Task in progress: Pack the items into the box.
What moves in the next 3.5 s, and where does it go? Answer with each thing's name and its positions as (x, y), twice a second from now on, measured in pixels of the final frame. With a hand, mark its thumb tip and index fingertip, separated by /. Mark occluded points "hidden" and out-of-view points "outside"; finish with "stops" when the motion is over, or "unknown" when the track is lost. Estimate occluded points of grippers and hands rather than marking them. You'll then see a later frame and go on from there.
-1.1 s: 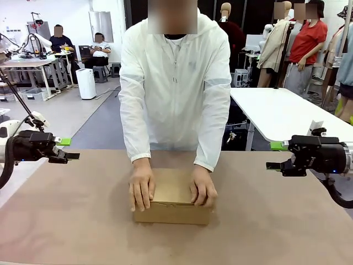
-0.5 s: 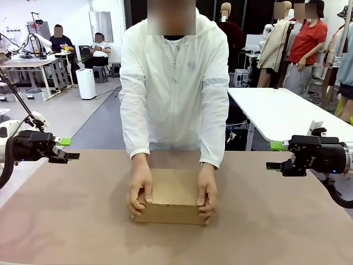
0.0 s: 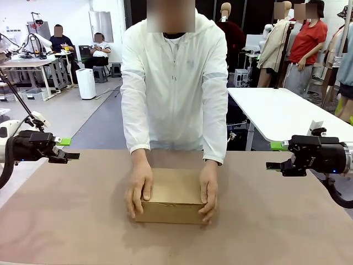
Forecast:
hand on the left: (147, 199)/(142, 213) (147, 189)/(140, 204) (147, 197)/(143, 208) (148, 156)/(146, 164) outside outside outside outside
hand on the right: (204, 202)/(199, 212) (208, 196)/(211, 213) (205, 202)/(205, 213) (214, 168)/(220, 183) outside outside outside outside

